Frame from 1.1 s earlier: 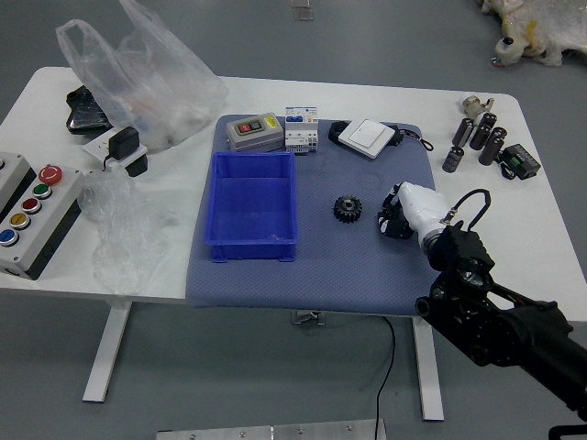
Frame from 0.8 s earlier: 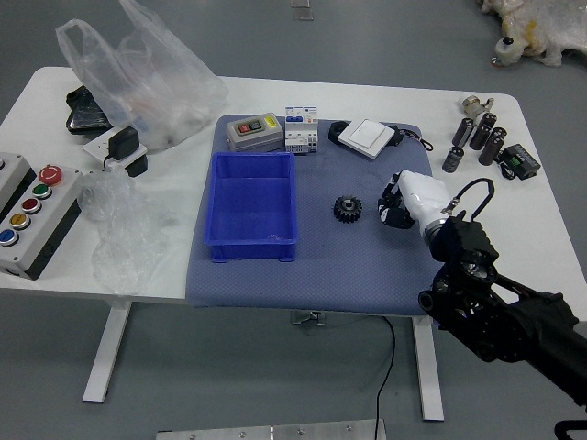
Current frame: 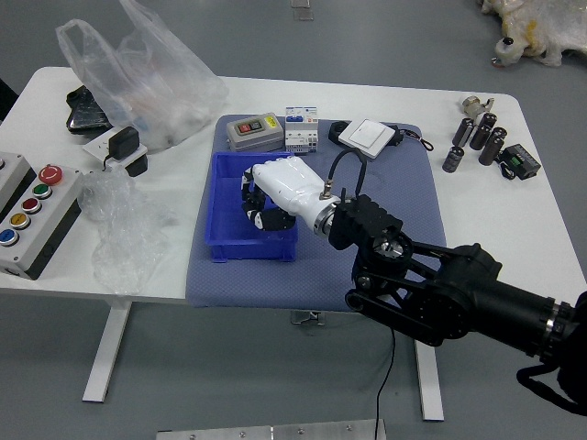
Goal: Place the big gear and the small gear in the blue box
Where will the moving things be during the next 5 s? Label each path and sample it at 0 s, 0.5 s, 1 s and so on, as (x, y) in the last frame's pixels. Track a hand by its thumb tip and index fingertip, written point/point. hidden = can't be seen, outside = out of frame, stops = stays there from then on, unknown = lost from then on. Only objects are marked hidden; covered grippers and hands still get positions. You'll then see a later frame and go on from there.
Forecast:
small black gear: (253, 207) hidden (274, 228) (274, 228) (274, 228) (274, 228) (274, 228) (274, 228) (275, 229) (279, 236) (279, 236)
big black gear: hidden hidden (348, 208) (348, 208) (348, 208) (349, 206) (344, 190) (325, 176) (271, 186) (245, 211) (227, 224)
white and black robot hand: (251, 216)/(246, 199) (249, 218)/(236, 192) (316, 167)/(316, 129) (328, 202)/(343, 146) (330, 226)/(346, 171) (349, 222)/(351, 191) (337, 199)/(343, 170) (317, 185)/(321, 162) (272, 193)/(270, 167) (268, 203)/(260, 171) (322, 130)/(325, 88)

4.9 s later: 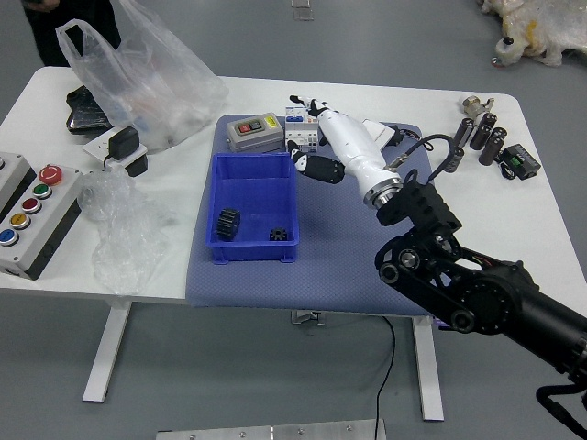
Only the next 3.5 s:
white and black robot hand: (291, 144)/(292, 98) (446, 73)/(459, 46) outside outside outside (571, 127)/(577, 87) (564, 127)/(569, 89) outside

